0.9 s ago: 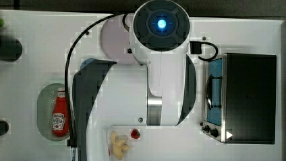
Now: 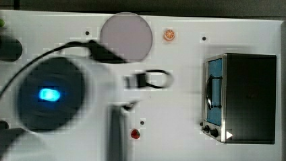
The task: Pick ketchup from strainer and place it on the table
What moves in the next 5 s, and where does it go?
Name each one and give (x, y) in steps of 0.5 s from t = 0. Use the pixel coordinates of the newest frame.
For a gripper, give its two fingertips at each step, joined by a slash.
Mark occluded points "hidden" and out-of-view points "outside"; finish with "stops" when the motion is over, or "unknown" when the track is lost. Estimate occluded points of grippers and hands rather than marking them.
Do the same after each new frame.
red ketchup bottle: hidden hidden (61, 113) (61, 113) (61, 113) (61, 113) (57, 117) (45, 119) (28, 118) (63, 86) hidden
gripper: (125, 96)/(98, 79) (61, 102)/(34, 97) (37, 116)/(10, 117) (55, 117)/(33, 117) (68, 116)/(49, 114) (68, 115)/(50, 113) (65, 119)/(52, 117) (42, 120)/(25, 117) (26, 121)/(8, 119) (67, 90)/(49, 83) (126, 73)/(111, 62)

